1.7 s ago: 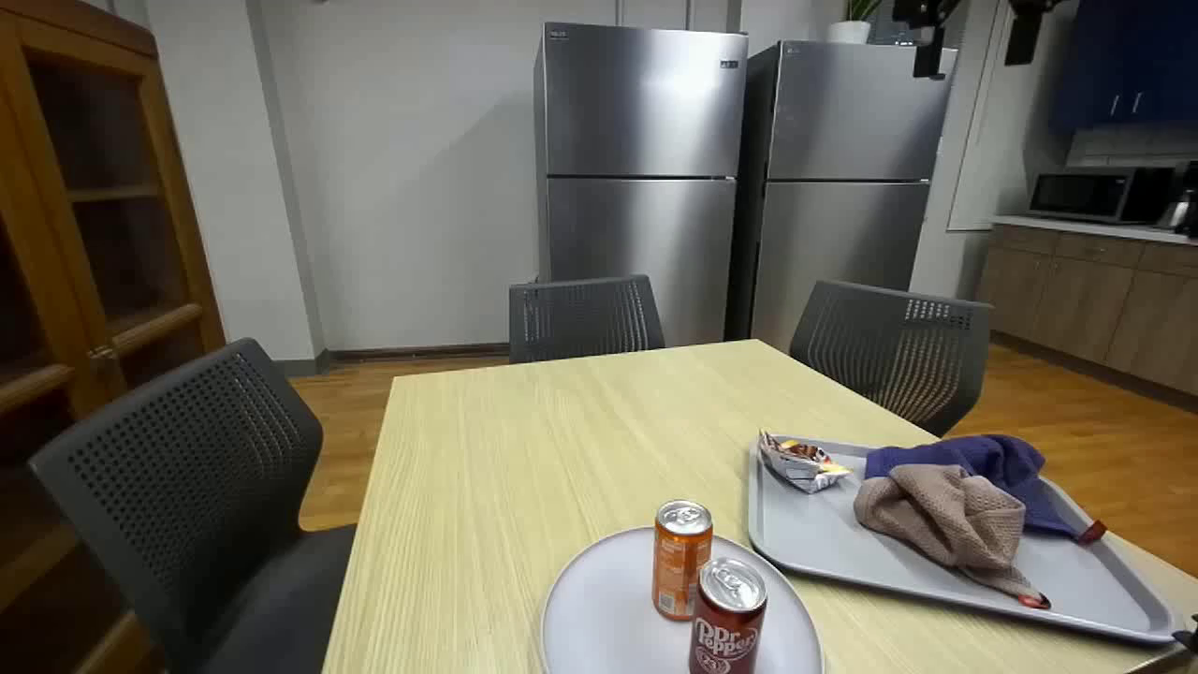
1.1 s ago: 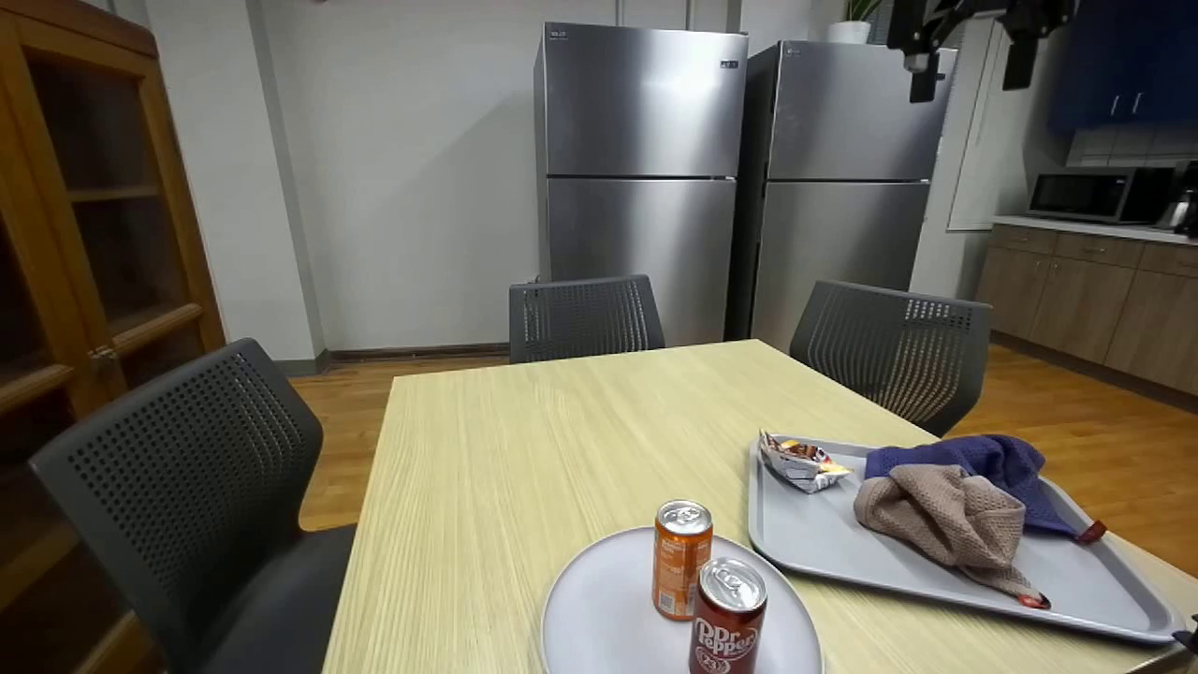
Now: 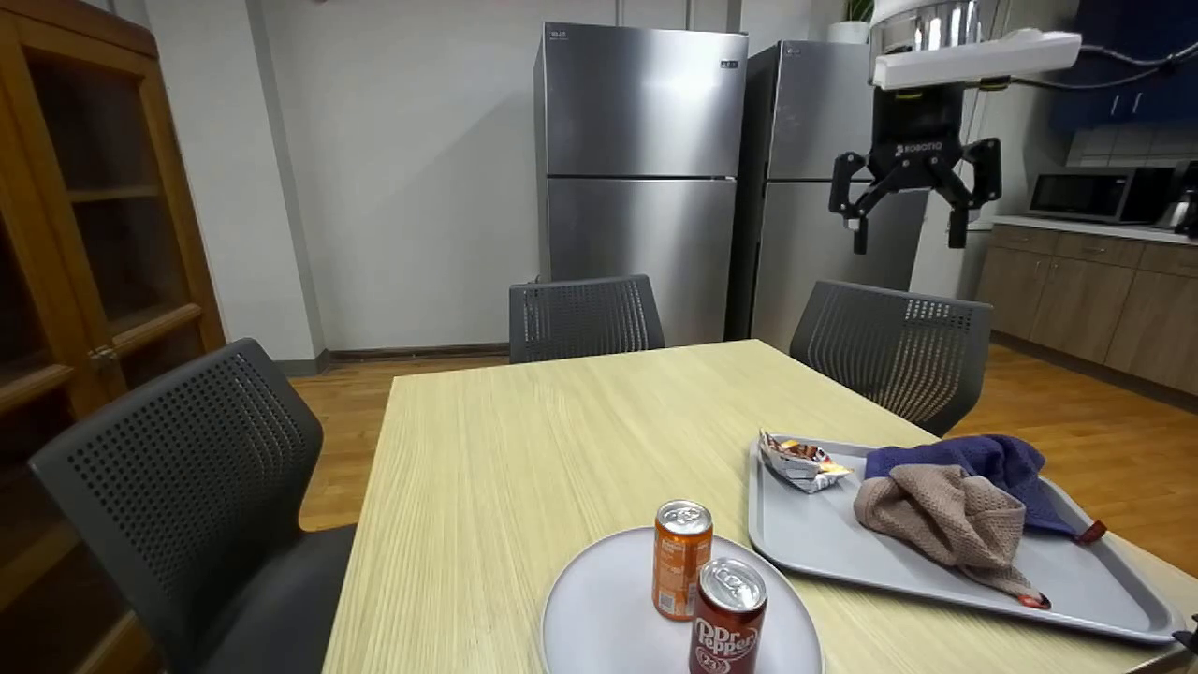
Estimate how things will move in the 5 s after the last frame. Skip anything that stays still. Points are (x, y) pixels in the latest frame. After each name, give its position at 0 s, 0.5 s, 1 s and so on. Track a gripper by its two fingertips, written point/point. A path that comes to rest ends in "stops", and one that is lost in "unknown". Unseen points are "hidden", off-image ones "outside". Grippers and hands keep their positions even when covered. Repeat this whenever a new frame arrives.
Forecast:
gripper: (952, 246)/(865, 253) (915, 280)/(835, 284) (905, 282)/(827, 287) (895, 314)/(814, 314) (875, 368)/(798, 358) (858, 393)/(791, 378) (845, 409)/(784, 394) (834, 428)/(779, 413) (835, 444)/(781, 429) (836, 455)/(783, 439) (819, 459)/(785, 449)

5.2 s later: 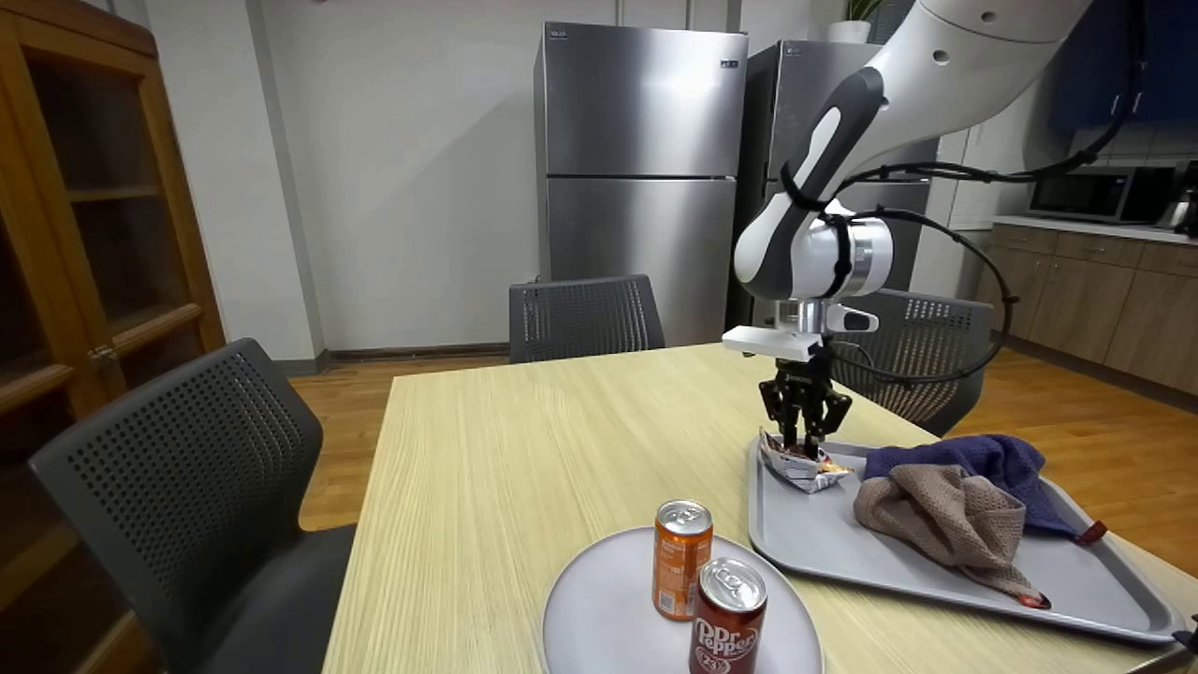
crumpled snack packet: (801, 462) (801, 459) (772, 441) (742, 424) (727, 438) (711, 452) (698, 466) (700, 480) stops
gripper: (813, 459)/(791, 452) (804, 454)/(804, 454) (788, 430)/(787, 430) (745, 419)/(744, 419) (707, 428)/(706, 428) (701, 436)/(700, 436) (701, 456)/(700, 456) (713, 460)/(698, 457) (743, 421)/(691, 416) (775, 392)/(709, 388) (827, 381)/(758, 380)

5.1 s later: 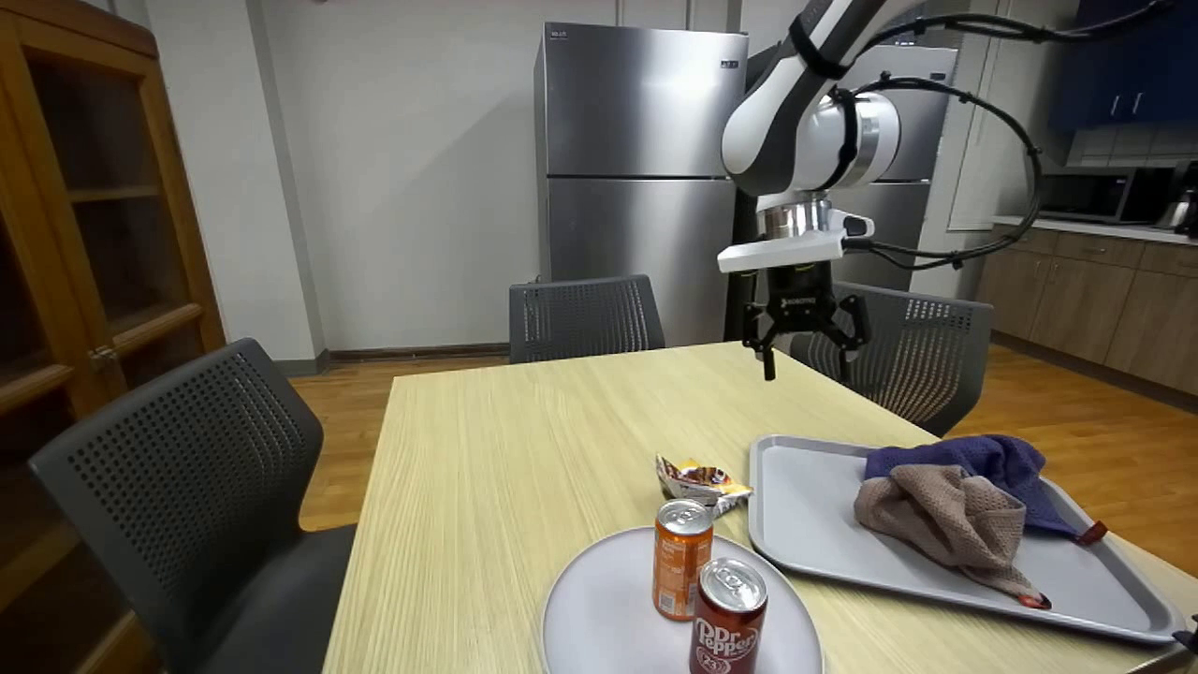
gripper: (842, 381)/(772, 380) (892, 381)/(815, 382) (927, 395)/(844, 397) (927, 394)/(844, 396) (922, 408)/(841, 405) (948, 432)/(865, 429) (967, 454)/(883, 451) (974, 475)/(890, 472) (974, 498)/(890, 493) (979, 509)/(896, 505) (987, 517)/(904, 513)

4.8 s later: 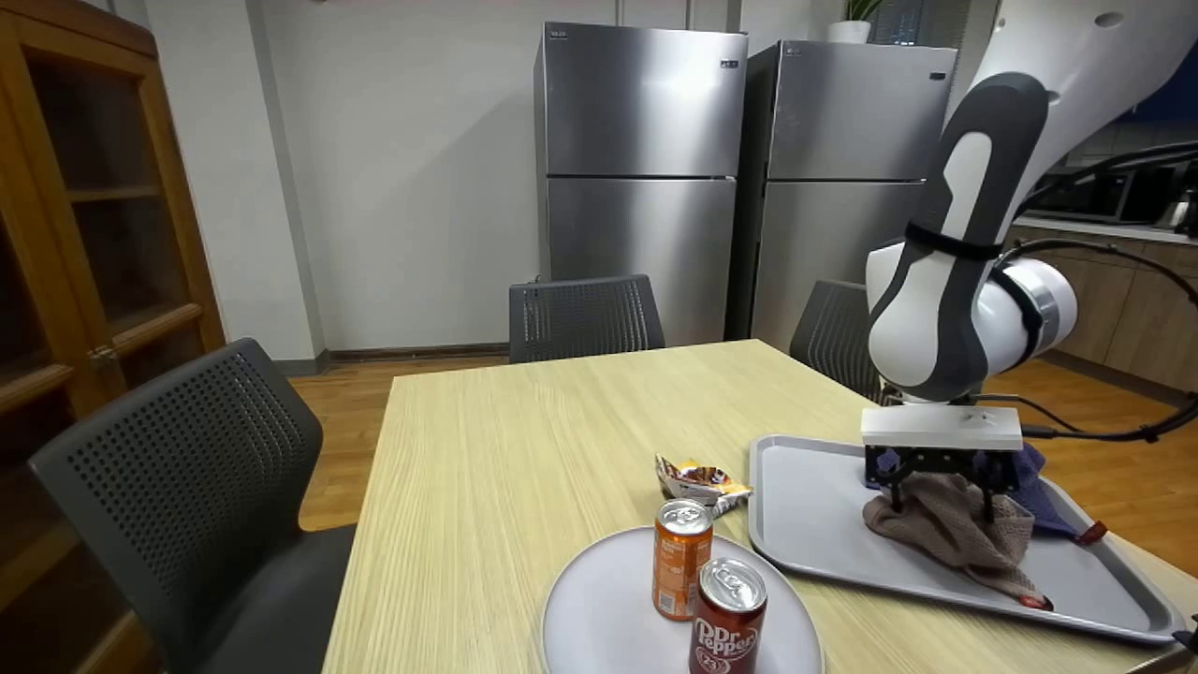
brown knitted towel: (958, 528) (960, 530) (967, 531) (971, 532) (967, 525) (958, 502) (949, 475) (940, 449) (938, 443) (948, 436) (951, 447)
gripper: (985, 515)/(902, 511) (986, 516)/(903, 512) (965, 520)/(916, 518) (944, 521)/(934, 521) (941, 515)/(932, 514) (935, 479)/(927, 478) (941, 453)/(932, 453) (928, 437)/(918, 437) (926, 425)/(915, 425) (942, 416)/(930, 416) (946, 436)/(934, 436)

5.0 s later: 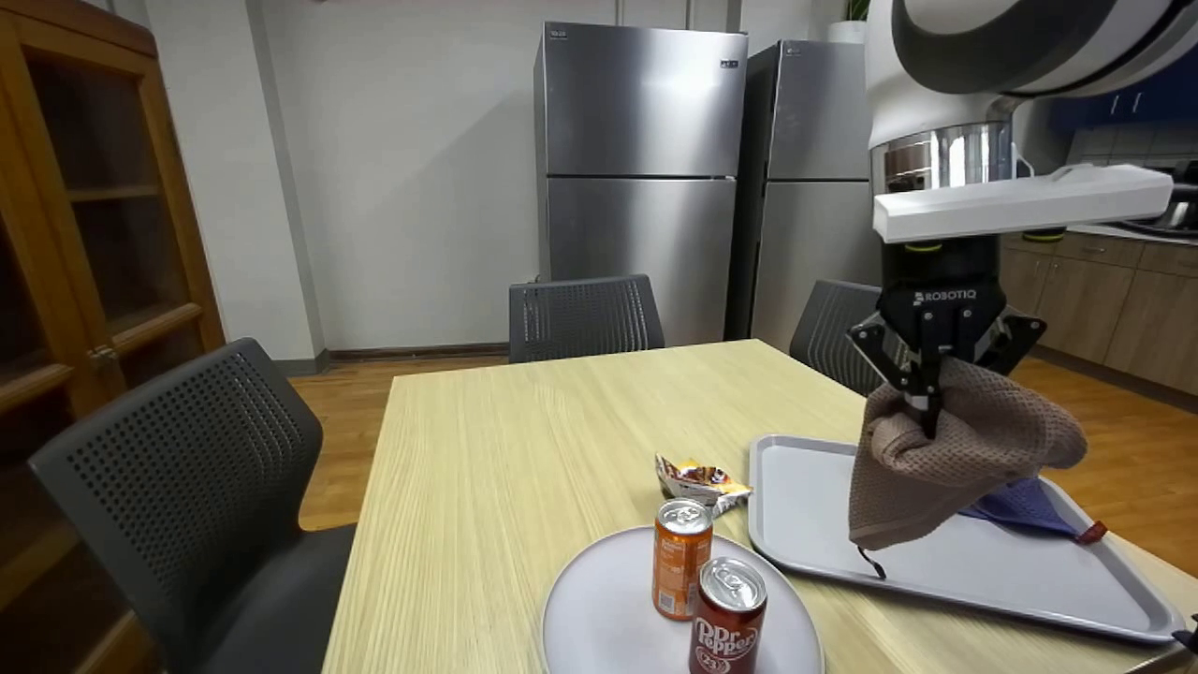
brown knitted towel: (951, 447) (957, 463) (962, 466) (959, 495) (949, 527) (933, 553) (917, 561) (901, 569) (896, 580) (892, 591) (887, 603)
gripper: (946, 436)/(934, 436) (954, 452)/(942, 452) (963, 456)/(951, 458) (972, 491)/(960, 493) (945, 518)/(933, 519) (930, 549)/(918, 550) (917, 560)/(906, 561) (900, 557)/(889, 558) (872, 565)/(861, 565) (870, 591)/(860, 592) (872, 603)/(862, 603)

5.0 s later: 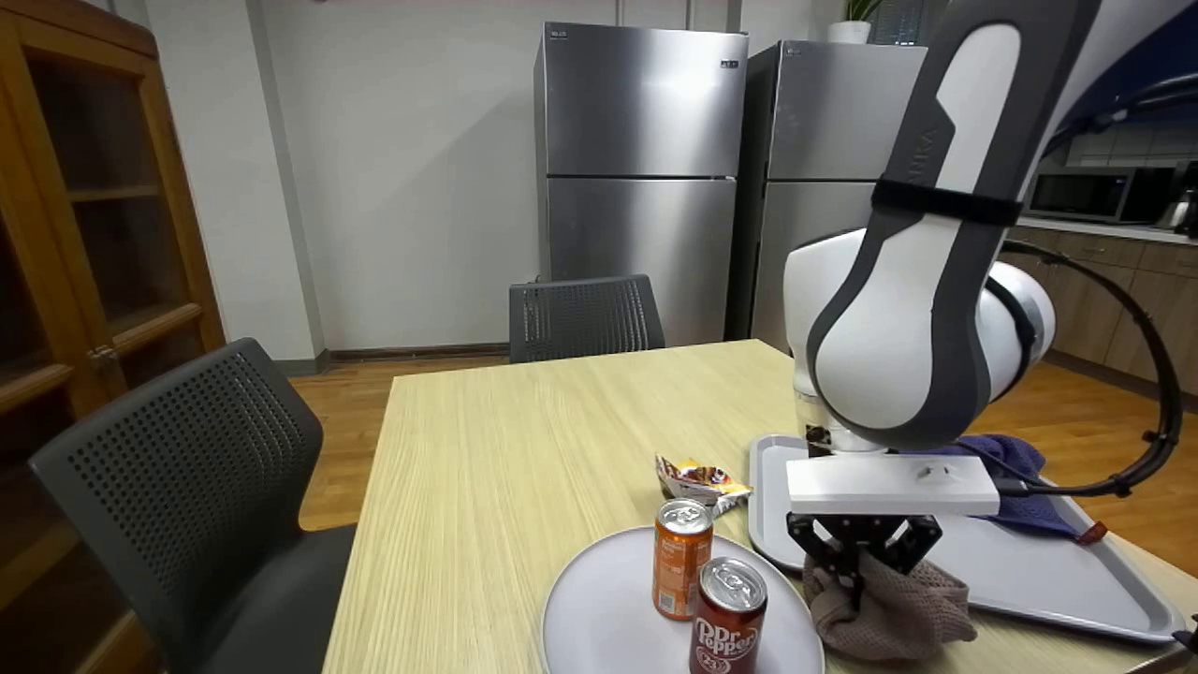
gripper: (872, 603)/(862, 603) (863, 598)/(853, 598) (876, 590)/(832, 589) (884, 561)/(795, 558) (865, 518)/(779, 511) (873, 490)/(788, 480) (898, 465)/(814, 451) (924, 441)/(843, 422) (949, 430)/(869, 409) (957, 430)/(877, 409) (967, 436)/(887, 414)

